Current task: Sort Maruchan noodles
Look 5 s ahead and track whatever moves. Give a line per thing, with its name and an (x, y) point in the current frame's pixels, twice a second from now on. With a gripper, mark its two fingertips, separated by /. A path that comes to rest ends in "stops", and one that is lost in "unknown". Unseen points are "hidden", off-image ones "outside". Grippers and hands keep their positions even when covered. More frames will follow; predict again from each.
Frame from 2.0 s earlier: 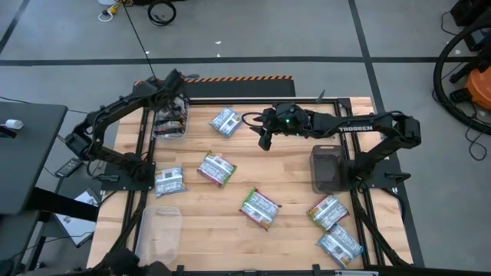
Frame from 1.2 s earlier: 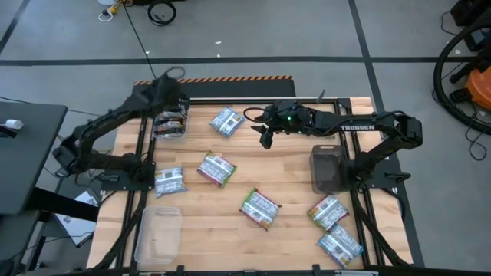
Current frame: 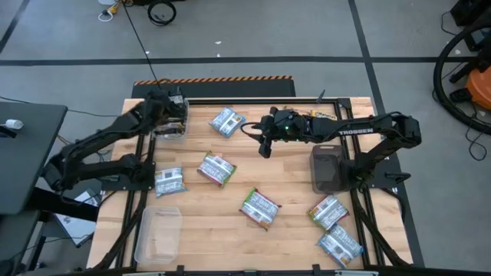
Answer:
blue noodle packet: (226, 122) (226, 122) (227, 121) (228, 120) hidden (244, 136) (310, 163) (324, 179) (328, 182) stops
robot's left gripper: (170, 101)/(175, 102) (183, 108)/(185, 110) (185, 124)/(187, 127) (186, 130)/(187, 133) (187, 124)/(188, 128) (195, 139)/(193, 144) (196, 166)/(192, 172) (205, 172)/(202, 177) (216, 143)/(216, 149) (220, 136)/(220, 141) (220, 142)/(219, 148)
robot's right gripper: (249, 136)/(251, 128) (223, 141)/(226, 132) (218, 132)/(221, 124) (221, 132)/(223, 127) (219, 124)/(219, 124) (247, 138)/(247, 138) (313, 161)/(313, 161) (325, 178)/(325, 178) stops

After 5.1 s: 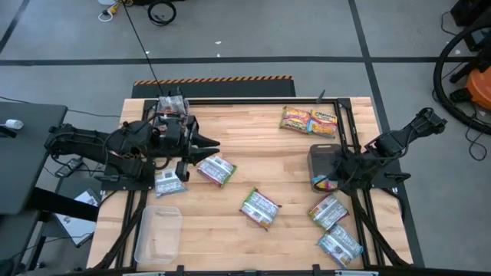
blue and yellow noodle packet: (322, 123) (322, 123) (322, 123) (322, 123) (322, 123) (322, 125) (325, 126) (322, 128) (318, 131) (327, 153) (329, 165)
robot's left gripper: (220, 144)/(219, 150) (222, 148)/(221, 154) (218, 138)/(218, 144) (219, 133)/(219, 138) (218, 144)/(218, 148) (218, 142)/(218, 146) (217, 143)/(218, 147) (217, 148)/(217, 153) (217, 153)/(217, 158) (218, 146)/(218, 151) (218, 142)/(218, 147)
robot's right gripper: (330, 180)/(330, 179) (339, 183)/(340, 181) (337, 169)/(339, 166) (311, 129)/(315, 127) (312, 119)/(317, 118) (309, 121)/(316, 120) (317, 123)/(322, 122) (320, 125)/(320, 125) (321, 125)/(321, 125) (333, 147)/(333, 147) (336, 164)/(336, 163)

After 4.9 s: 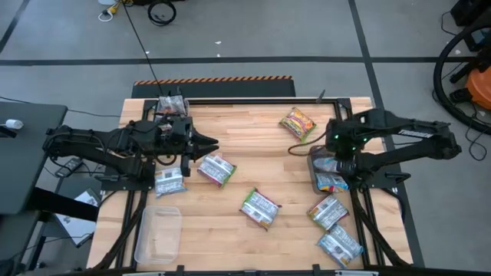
blue noodle packet: (340, 245) (340, 245) (340, 245) (340, 245) (340, 245) (340, 245) (340, 245) (340, 245) (329, 253) (328, 255) (325, 251)
robot's left gripper: (218, 142)/(218, 147) (218, 142)/(219, 147) (218, 142)/(218, 148) (218, 149)/(218, 155) (217, 158)/(216, 163) (217, 159)/(215, 165) (217, 159)/(215, 165) (217, 159)/(215, 164) (218, 159)/(216, 165) (216, 169)/(213, 175) (198, 192)/(196, 197)
robot's right gripper: (336, 161)/(336, 161) (332, 166)/(332, 164) (323, 182)/(323, 177) (339, 249)/(337, 243) (341, 243)/(338, 237) (338, 244)/(332, 239) (342, 245)/(335, 239) (337, 235)/(331, 229) (329, 243)/(322, 236) stops

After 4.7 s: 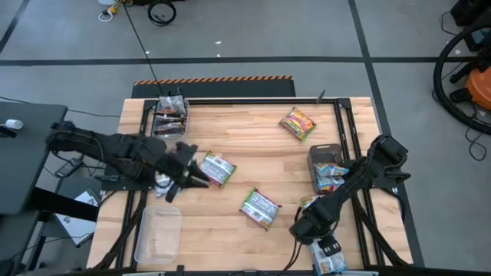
blue noodle packet: (328, 256) (323, 248) (319, 239) (312, 210) (312, 145) (325, 148) (328, 152) stops
robot's left gripper: (210, 183)/(208, 188) (192, 193)/(191, 198) (178, 184)/(178, 189) (179, 181)/(179, 186) (183, 173)/(184, 177) (192, 182)/(193, 186) (180, 184)/(183, 188) (176, 171)/(179, 177) (165, 159)/(169, 166) (168, 168)/(171, 181) (175, 172)/(179, 183)
robot's right gripper: (327, 247)/(321, 236) (328, 249)/(321, 237) (325, 244)/(323, 241) (311, 196)/(311, 196) (325, 135)/(325, 135) (338, 141)/(338, 141) (335, 157)/(336, 150) (312, 155)/(313, 145) (251, 144)/(254, 134) (234, 164)/(237, 153) (234, 166)/(237, 154)

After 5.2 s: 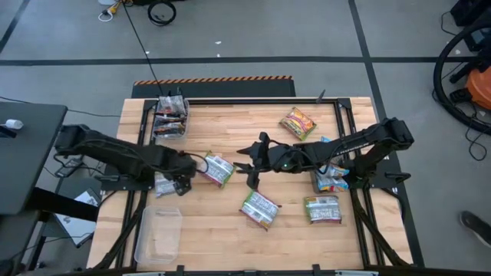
blue noodle packet: (330, 152) (330, 152) (330, 152) (330, 152) (330, 152) (330, 152) (330, 152) (330, 152) (330, 152) (331, 158) (331, 163)
blue noodle packet: (170, 182) (172, 182) (191, 181) (229, 155) (255, 122) (263, 110) (269, 109) (281, 118) (330, 147) (321, 157) (324, 156)
robot's left gripper: (178, 173)/(184, 182) (179, 176)/(187, 182) (189, 177)/(189, 177) (230, 145)/(230, 145) (254, 109)/(254, 109) (261, 102)/(261, 102) (267, 102)/(267, 102) (256, 104)/(260, 108) (231, 136)/(230, 148) (235, 144)/(235, 156) (234, 151)/(233, 163)
robot's right gripper: (234, 163)/(237, 152) (235, 166)/(238, 155) (256, 168)/(257, 155) (282, 172)/(285, 160) (269, 145)/(279, 126) (264, 117)/(276, 99) (264, 109)/(273, 97) (272, 112)/(276, 106) (329, 147)/(329, 140) (317, 157)/(317, 150) (319, 156)/(319, 148)

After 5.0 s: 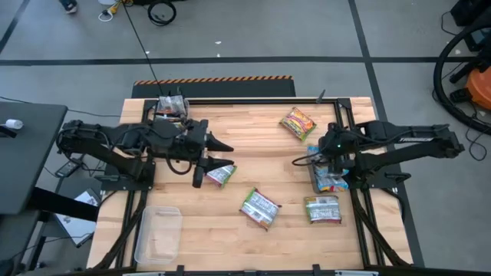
green noodle packet: (216, 169) (216, 169) (216, 169) (216, 169) (216, 169) (216, 169) (212, 176) (188, 206) (165, 236) (143, 265) (138, 254)
robot's left gripper: (234, 151)/(233, 163) (236, 157)/(237, 167) (235, 161)/(236, 171) (222, 163)/(222, 172) (215, 160)/(217, 170) (227, 165)/(225, 174) (226, 169)/(224, 174) (223, 176)/(223, 177) (169, 234)/(169, 234) (143, 267)/(143, 267) (143, 256)/(143, 256)
robot's right gripper: (319, 156)/(319, 148) (323, 149)/(324, 139) (329, 162)/(329, 157) (334, 161)/(334, 155) (294, 148)/(298, 136) (282, 152)/(285, 140) (287, 158)/(291, 146) (291, 156)/(294, 142) (284, 160)/(286, 146) (250, 165)/(255, 152) (232, 192)/(236, 179)

